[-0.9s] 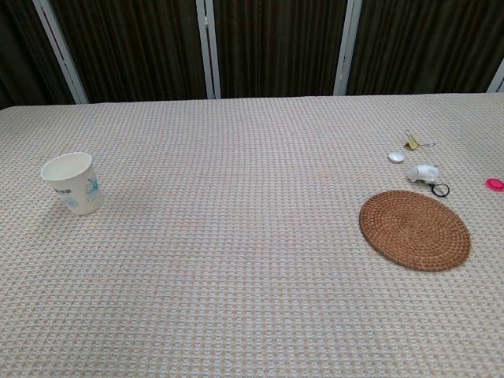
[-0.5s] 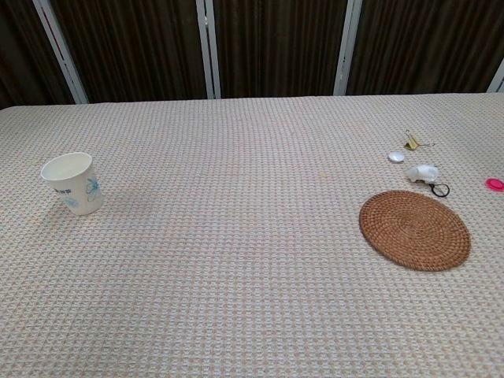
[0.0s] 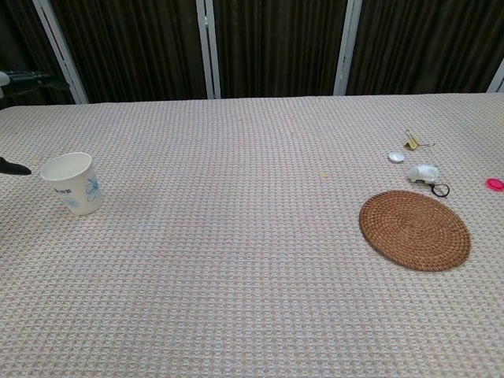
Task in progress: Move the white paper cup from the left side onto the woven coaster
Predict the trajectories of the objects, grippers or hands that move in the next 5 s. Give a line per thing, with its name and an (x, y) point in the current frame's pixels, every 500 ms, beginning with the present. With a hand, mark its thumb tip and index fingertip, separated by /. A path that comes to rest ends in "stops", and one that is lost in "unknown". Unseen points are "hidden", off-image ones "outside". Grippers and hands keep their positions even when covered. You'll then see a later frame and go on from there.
white paper cup: (74, 183) (74, 184) (75, 187) (154, 176) (250, 209) (258, 213) (259, 213) (259, 213) (259, 213) (265, 217) (322, 169)
left robot hand: (31, 172)/(68, 87) (57, 192)/(92, 135) (69, 197)/(85, 160) (147, 190)/(165, 148) (234, 214)/(261, 167) (205, 177)/(249, 96) outside outside outside outside outside
right robot hand: outside outside outside outside outside outside (486, 95)/(476, 24) (366, 203)/(303, 122) (284, 243)/(209, 172) (271, 236)/(225, 192) (324, 187)/(280, 143)

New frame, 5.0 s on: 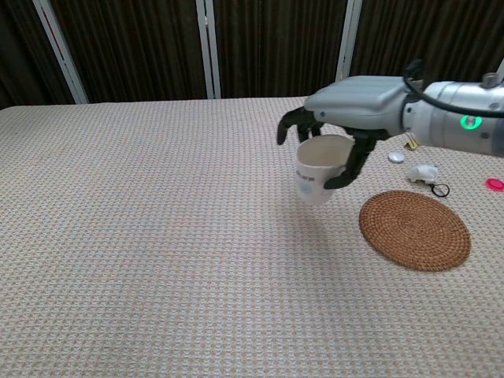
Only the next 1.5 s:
white paper cup: (322, 169) (380, 186) (413, 196) (411, 195)
right robot hand: (324, 187)/(280, 143) (395, 207)/(337, 152) (451, 204)/(384, 130) (472, 180)/(402, 88)

